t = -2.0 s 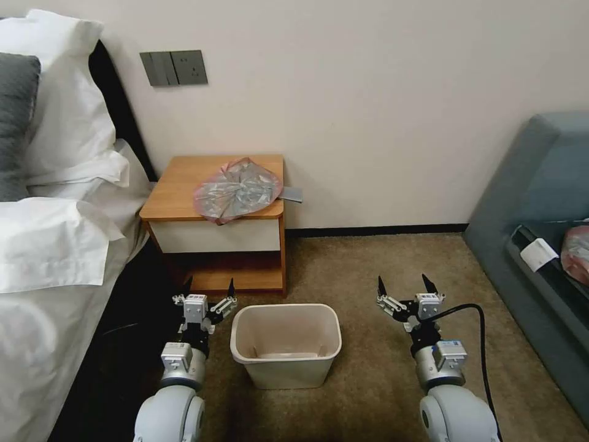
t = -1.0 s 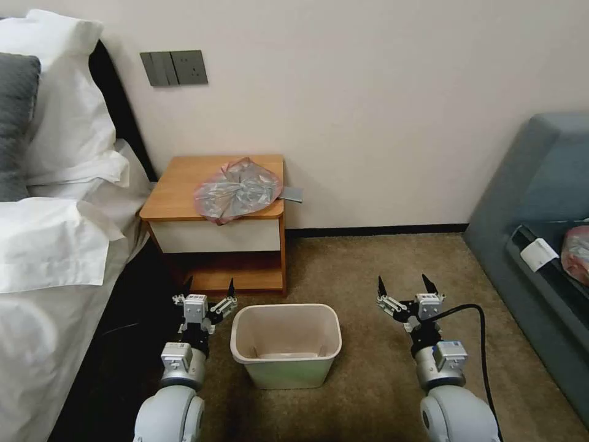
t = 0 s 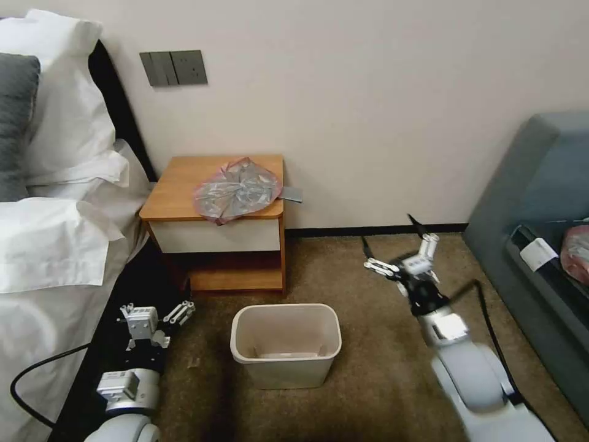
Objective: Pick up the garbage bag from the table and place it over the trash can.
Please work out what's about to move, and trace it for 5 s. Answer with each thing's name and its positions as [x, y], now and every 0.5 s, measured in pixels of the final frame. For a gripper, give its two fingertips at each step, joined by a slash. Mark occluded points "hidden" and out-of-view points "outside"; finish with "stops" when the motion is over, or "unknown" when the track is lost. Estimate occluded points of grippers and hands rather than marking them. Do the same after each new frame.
gray garbage bag with pink rim: [240, 191] [240, 191] [240, 191] [240, 191] [239, 193] [237, 196] [237, 209] [239, 242] [239, 293] [239, 344] [235, 347]
robot's left gripper: [143, 282]/[188, 279] [136, 289]/[182, 285] [135, 294]/[180, 289] [125, 297]/[170, 289] [128, 296]/[173, 288] [128, 295]/[173, 286] [130, 294]/[175, 286] [123, 283]/[169, 273] [122, 278]/[169, 269] [130, 278]/[176, 269] [145, 282]/[190, 275]
robot's right gripper: [410, 218]/[364, 237] [340, 195]/[321, 227] [309, 181]/[300, 212] [297, 176]/[292, 202] [292, 189]/[291, 197] [284, 194]/[284, 194] [292, 199]/[292, 199] [297, 244]/[297, 245] [289, 301]/[289, 301] [299, 318]/[299, 319] [304, 311]/[299, 335]

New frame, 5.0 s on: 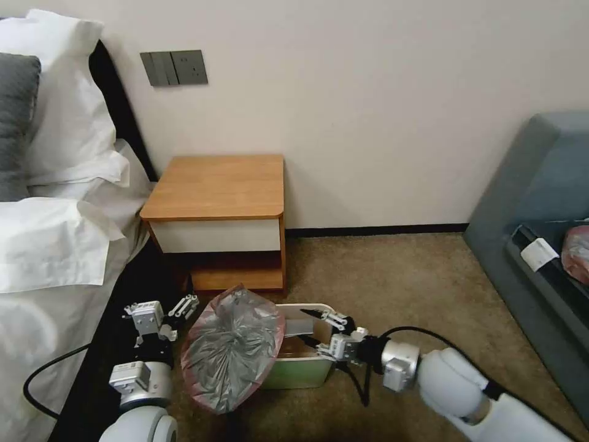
gray garbage bag with pink rim: [235, 347] [243, 343] [246, 343] [248, 346] [249, 347] [250, 346] [249, 346] [247, 346] [245, 346] [244, 343] [250, 344]
robot's left gripper: [145, 282]/[190, 275] [153, 281]/[196, 275] [192, 292]/[233, 293] [219, 325]/[254, 321] [202, 315]/[237, 307] [210, 334]/[247, 328] [212, 329]/[247, 324] [204, 325]/[240, 320] [202, 329]/[238, 324] [199, 328]/[234, 321] [214, 333]/[248, 326]
robot's right gripper: [304, 311]/[299, 335] [353, 273]/[341, 317] [357, 254]/[335, 296] [353, 261]/[327, 297] stops

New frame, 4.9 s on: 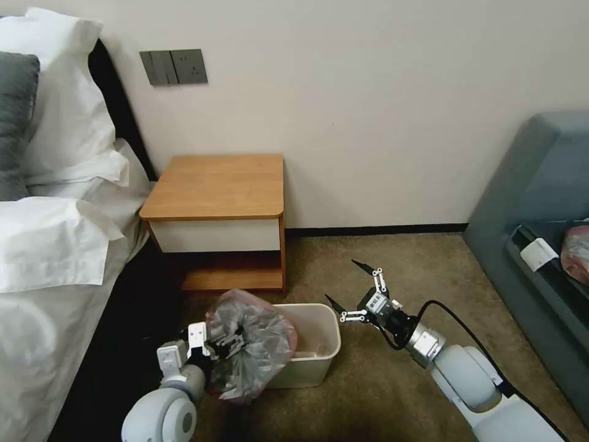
gray garbage bag with pink rim: [248, 344] [252, 343] [254, 346] [251, 349] [244, 339] [236, 321] [235, 314] [235, 314] [235, 315] [235, 316] [230, 312]
cream plastic trash can: [286, 344] [286, 344] [285, 345] [282, 343] [276, 330] [270, 310] [269, 300] [270, 298] [270, 301] [269, 305] [260, 302]
robot's left gripper: [208, 333]/[242, 325] [218, 331]/[252, 324] [225, 333]/[246, 329] [234, 332]/[237, 331] [229, 315]/[231, 314] [215, 291]/[218, 291] [215, 290]/[217, 289] [215, 291]/[217, 291] [216, 294]/[218, 294] [215, 295]/[217, 295] [207, 291]/[209, 291]
robot's right gripper: [354, 262]/[327, 295] [353, 262]/[326, 295] [352, 262]/[326, 296] [351, 262]/[325, 296] [338, 252]/[305, 283] [280, 262]/[249, 304] [257, 256]/[232, 295] [244, 261]/[233, 280] [237, 270]/[236, 271] [240, 248]/[240, 248] [248, 235]/[245, 239]

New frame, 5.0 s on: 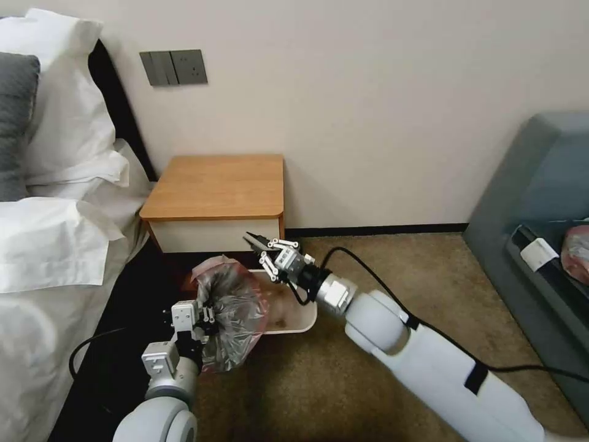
gray garbage bag with pink rim: [229, 312] [229, 311] [229, 309] [228, 308] [236, 306] [227, 298] [220, 296] [217, 294] [216, 292] stops
cream plastic trash can: [260, 302] [259, 300] [260, 299] [260, 297] [264, 300] [258, 295] [249, 292] [247, 289] [248, 286] stops
robot's left gripper: [206, 291]/[208, 291] [207, 290]/[209, 290] [208, 290]/[210, 289] [207, 288]/[210, 287] [211, 284]/[214, 284] [204, 279]/[207, 279] [192, 279]/[195, 279] [187, 275]/[190, 275] [192, 272]/[194, 272] stops
robot's right gripper: [248, 237]/[244, 243] [246, 244]/[229, 269] [241, 251]/[234, 262] [235, 261]/[235, 261] [246, 243]/[246, 244] [261, 233]/[261, 233] [273, 254]/[262, 263] [268, 280]/[234, 292] [268, 288]/[231, 297] [249, 290]/[232, 295] [240, 291]/[240, 291]

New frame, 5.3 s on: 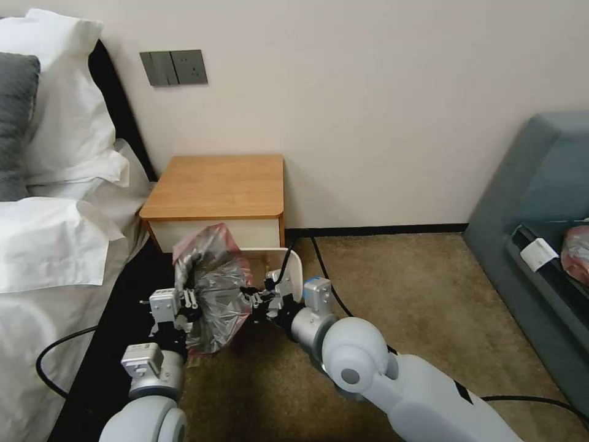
gray garbage bag with pink rim: [213, 288] [210, 284] [212, 279] [218, 276] [223, 276] [224, 275] [227, 277] [232, 281] [237, 284] [247, 283] [256, 281]
cream plastic trash can: [244, 283] [235, 281] [229, 279] [228, 277] [227, 275] [226, 275] [229, 278] [237, 282] [244, 286] [248, 286] [251, 286]
robot's left gripper: [185, 270]/[187, 269] [176, 269]/[178, 268] [168, 267]/[171, 267] [168, 266]/[171, 265] [168, 265]/[171, 265] [166, 266]/[168, 265] [174, 270]/[177, 270] [182, 271]/[185, 271] [192, 274]/[194, 273] [192, 274]/[195, 274] [195, 270]/[198, 270]
robot's right gripper: [243, 289]/[243, 289] [257, 281]/[257, 281] [271, 277]/[271, 277] [290, 269]/[290, 269] [306, 261]/[305, 261] [310, 261]/[306, 263] [305, 246]/[281, 270] [280, 249]/[255, 285] [269, 258]/[260, 271] [266, 265]/[266, 265] [281, 240]/[281, 240]

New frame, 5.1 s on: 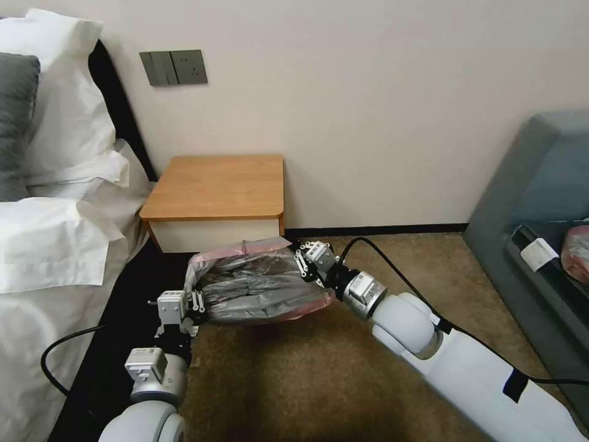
gray garbage bag with pink rim: [258, 281] [258, 276] [254, 273] [248, 271] [240, 270] [231, 271] [229, 267] [229, 265] [229, 262] [239, 264] [247, 265]
cream plastic trash can: [252, 286] [252, 284] [248, 280] [243, 276] [235, 274] [228, 275] [227, 272] [228, 269] [228, 267] [242, 268] [252, 269]
robot's left gripper: [196, 270]/[198, 270] [195, 259]/[198, 260] [192, 256]/[195, 256] [183, 254]/[186, 254] [176, 261]/[178, 261] [167, 267]/[169, 266] [166, 264]/[168, 263] [166, 264]/[168, 263] [166, 261]/[168, 261] [178, 266]/[180, 264] [195, 270]/[197, 269]
robot's right gripper: [283, 238]/[283, 238] [298, 230]/[298, 230] [305, 234]/[305, 234] [318, 227]/[302, 245] [345, 198]/[309, 225] [343, 247]/[306, 249] [313, 266]/[292, 260] [303, 261]/[298, 260] [302, 263]/[302, 263] [309, 267]/[309, 267] [317, 268]/[317, 268]

